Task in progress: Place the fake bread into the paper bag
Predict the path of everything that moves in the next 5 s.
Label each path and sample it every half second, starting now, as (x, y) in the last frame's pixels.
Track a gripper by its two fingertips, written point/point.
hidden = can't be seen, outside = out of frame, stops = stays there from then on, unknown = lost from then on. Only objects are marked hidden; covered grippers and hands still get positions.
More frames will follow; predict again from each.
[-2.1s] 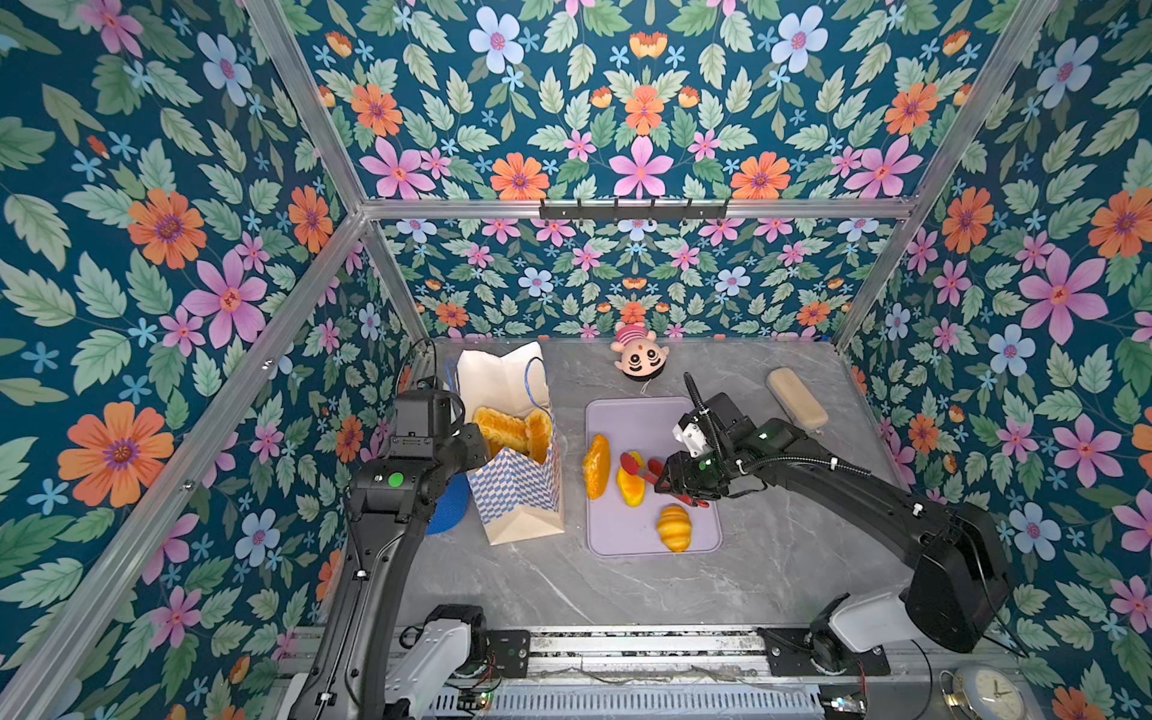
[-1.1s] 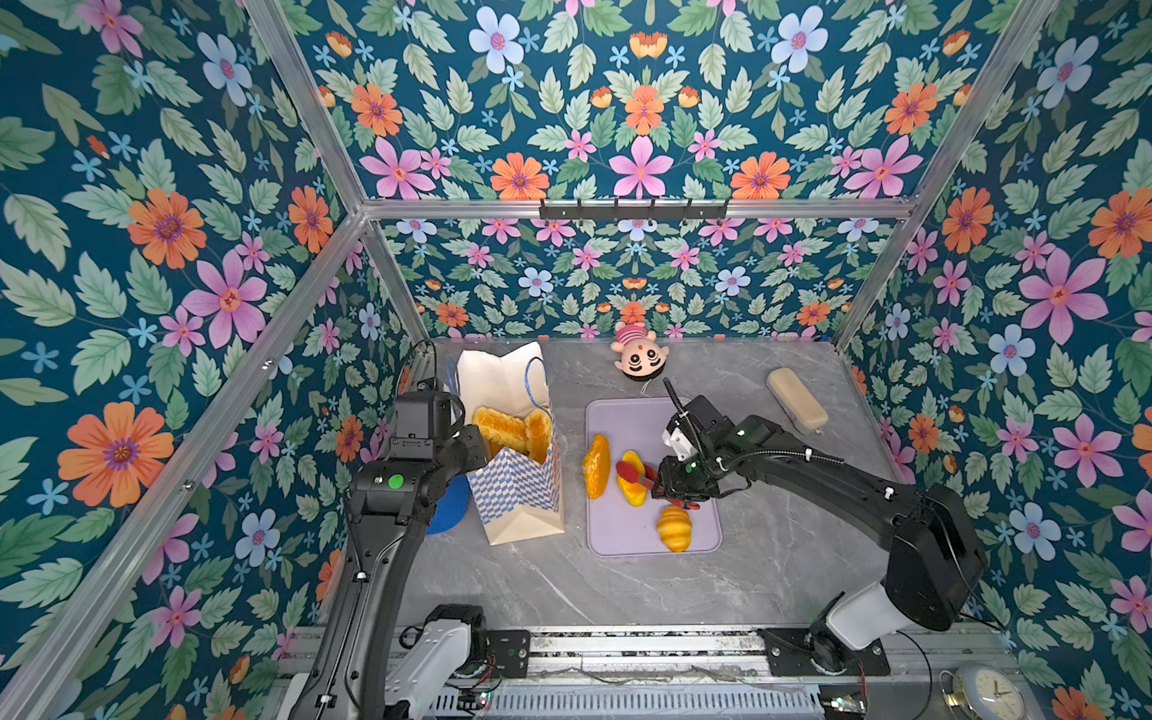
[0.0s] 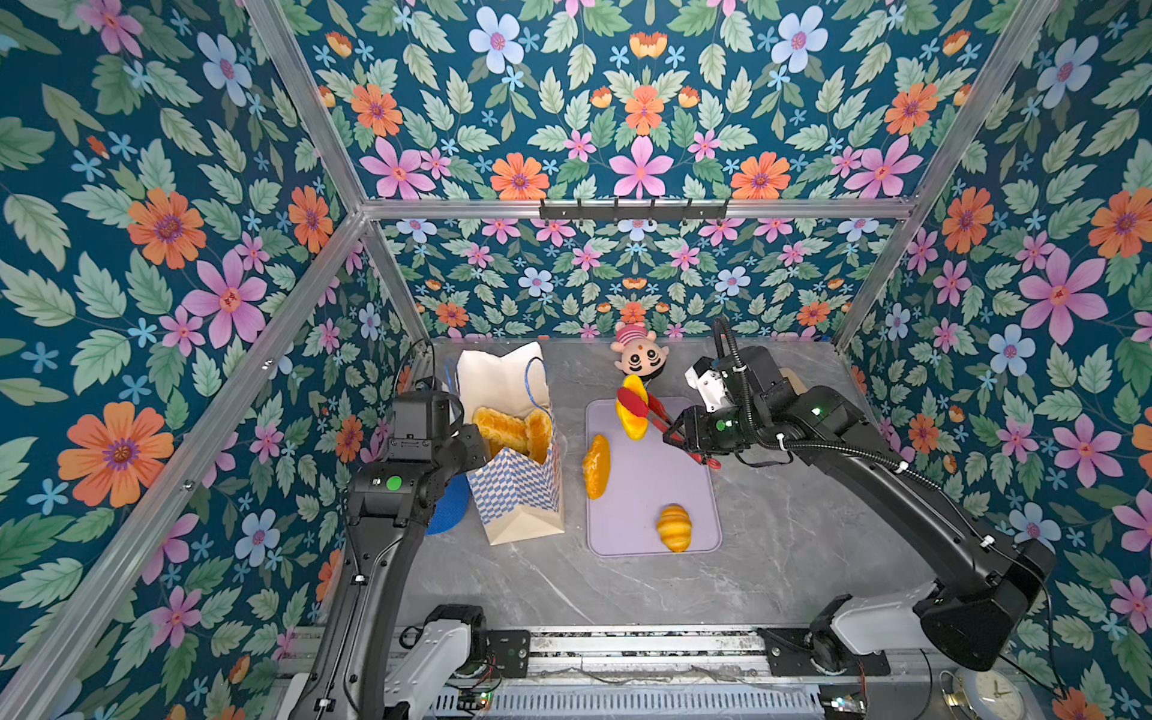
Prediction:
red kitchen tongs: (661, 423) (641, 374) (601, 337) (562, 344) (554, 363) (558, 369) (568, 362) (602, 345) (631, 378) (625, 419) (620, 461)
yellow oval fake bread: (634, 407) (607, 355) (556, 313) (518, 325) (515, 353) hidden hidden hidden hidden hidden hidden
robot's right gripper: (665, 437)/(680, 439) (648, 392)/(661, 393) (607, 355)/(618, 356) (565, 353)/(576, 352) (568, 379)/(580, 378) (565, 389)/(581, 387) (572, 378)/(589, 376) (602, 358)/(622, 356) (631, 397)/(651, 398) (630, 456)/(650, 458) (617, 478)/(638, 478)

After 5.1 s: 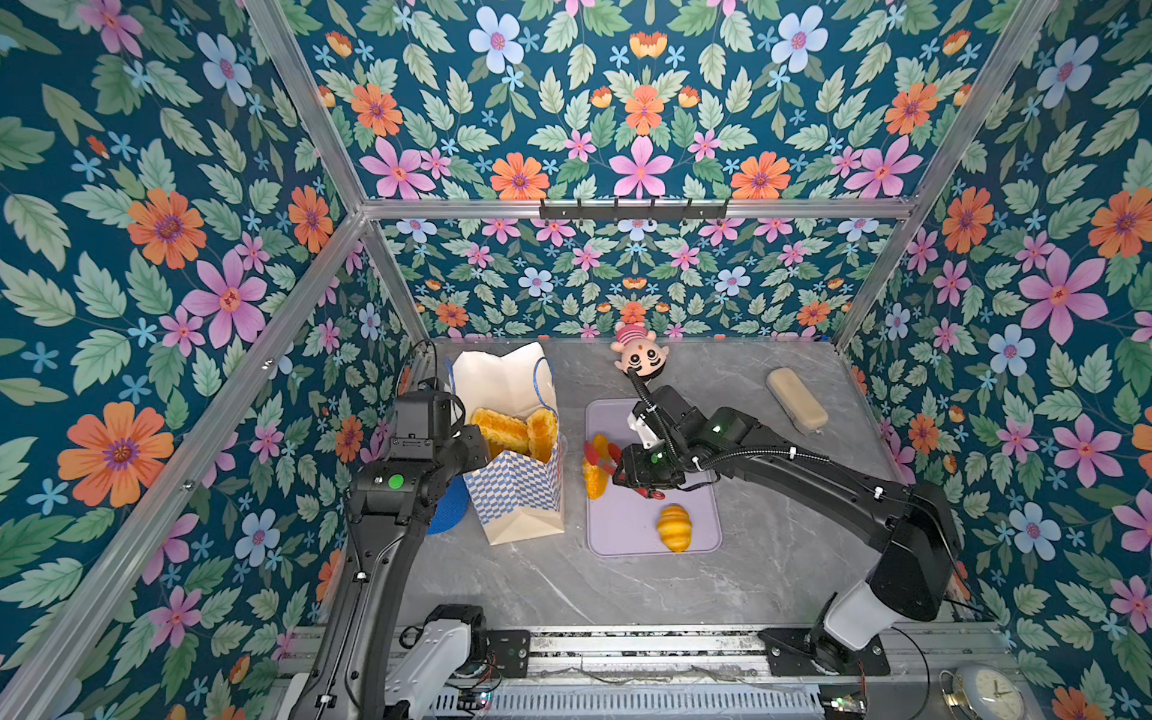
red kitchen tongs: (619, 466) (617, 469) (620, 469) (634, 453) (627, 412) (617, 369) (576, 353) (543, 363) (550, 387) (559, 388) (566, 376)
orange oblong fake bread: (596, 466) (597, 462) (600, 456) (608, 437) (593, 390) (575, 342) (529, 325) (497, 339) (509, 370) (518, 376) hidden
robot's right gripper: (615, 479)/(637, 480) (611, 487)/(633, 487) (619, 482)/(634, 482) (638, 465)/(648, 465) (645, 429)/(656, 430) (633, 385)/(643, 385) (574, 363)/(584, 362) (555, 381)/(565, 379) (560, 404)/(572, 402) (560, 409)/(580, 404) (560, 394)/(581, 389)

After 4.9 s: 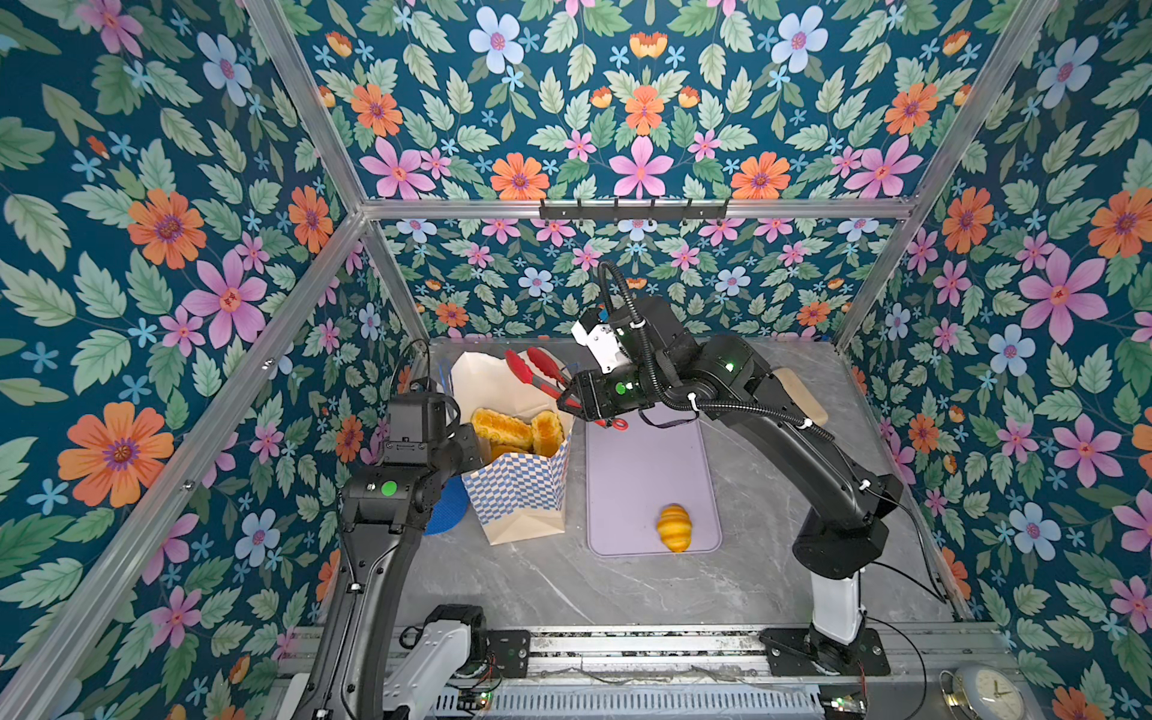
red kitchen tongs: (560, 383) (581, 355) (664, 383) (715, 455) (718, 496) (710, 523) (700, 539) (694, 544) (689, 545) (689, 524) (695, 475)
striped fake bread roll: (673, 527) (673, 527) (673, 527) (673, 527) (673, 527) (673, 527) (673, 527) (673, 527) (671, 527) (669, 503) (668, 450)
robot's right gripper: (560, 402)/(580, 397) (578, 375)/(599, 369) (660, 401)/(682, 397) (708, 475)/(730, 473) (710, 515)/(731, 514) (705, 535)/(726, 534) (695, 550)/(722, 547) (685, 556)/(713, 553) (684, 560)/(711, 556) (688, 542)/(709, 539) (695, 491)/(715, 490)

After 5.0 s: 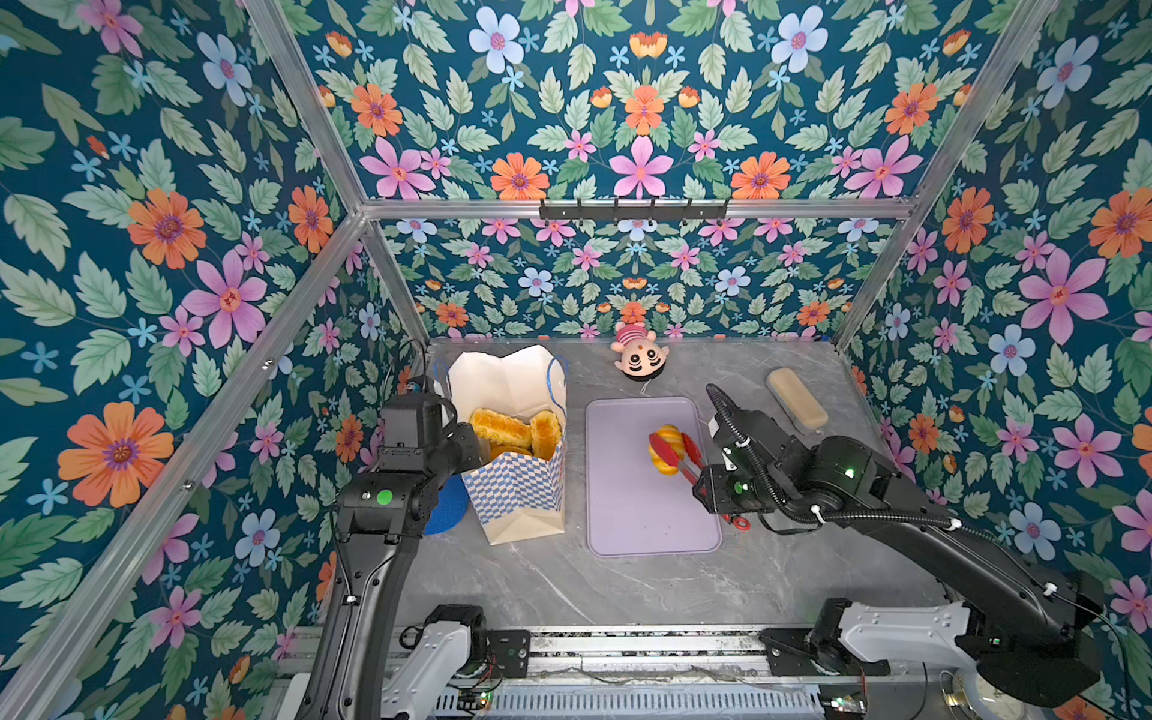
red kitchen tongs: (695, 475) (689, 439) (655, 400) (613, 368) (563, 364) (553, 382) (560, 394) (562, 382) (585, 363) (685, 383) (753, 436)
striped fake bread roll: (668, 450) (656, 408) (612, 369) (561, 338) (512, 337) (511, 363) (522, 378) (532, 405) (538, 421) stops
robot's right gripper: (695, 491)/(715, 490) (692, 455)/(711, 454) (669, 422)/(687, 418) (622, 386)/(636, 382) (566, 377)/(583, 371) (560, 403)/(578, 396) (562, 415)/(584, 406) (560, 408)/(585, 398) (576, 389)/(600, 378) (698, 392)/(723, 390) (740, 455)/(764, 459)

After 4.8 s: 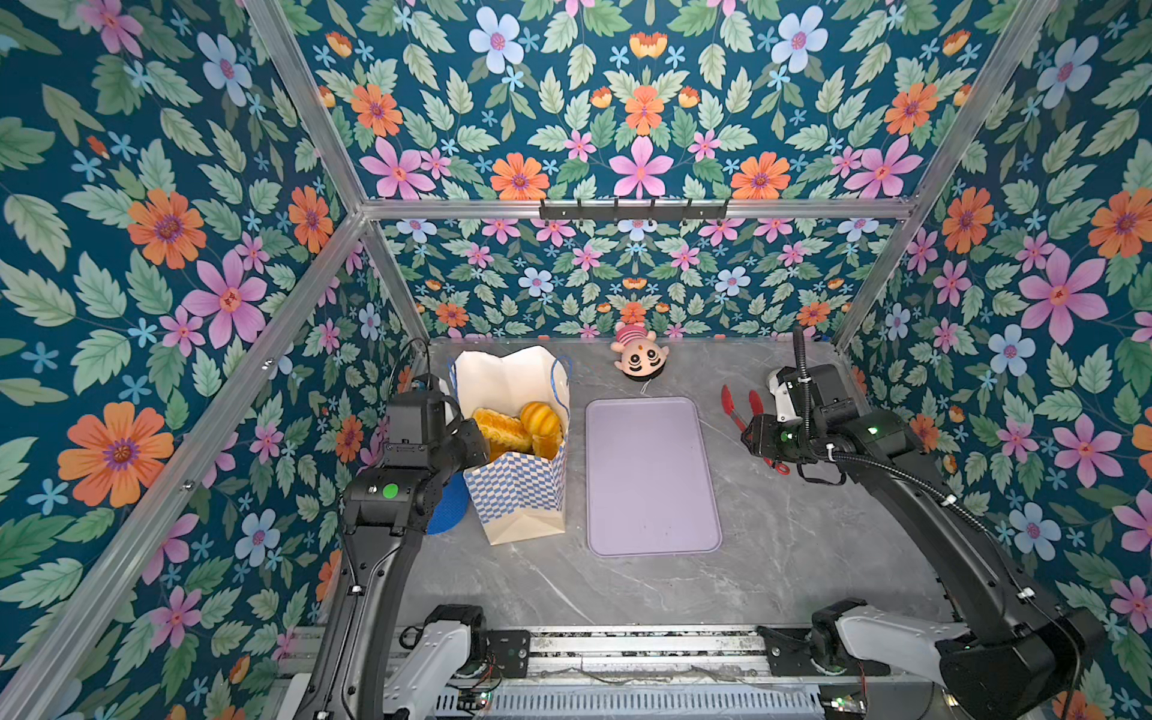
red kitchen tongs: (754, 425) (751, 452) (749, 473) (754, 480) stops
striped fake bread roll: (538, 421) (538, 421) (538, 421) (538, 421) (538, 421) (538, 421) (538, 421) (538, 421) (564, 416) stops
blue checkered paper bag: (511, 445) (511, 445) (511, 445) (511, 445) (511, 445) (511, 445) (511, 445) (511, 445) (539, 438) stops
robot's left gripper: (472, 430)/(475, 429) (472, 432)/(476, 431) (468, 428)/(476, 425) (453, 415)/(468, 410) (426, 399)/(469, 386) (374, 340)/(432, 314) (338, 383)/(382, 349) (395, 466)/(435, 439) (437, 441)/(480, 426) stops
robot's right gripper: (743, 438)/(766, 442) (737, 463)/(762, 467) (733, 487)/(759, 494) (741, 494)/(769, 503) (744, 482)/(780, 495) (775, 415)/(818, 430) (791, 391)/(842, 404) (781, 440)/(827, 451) (771, 442)/(814, 449) stops

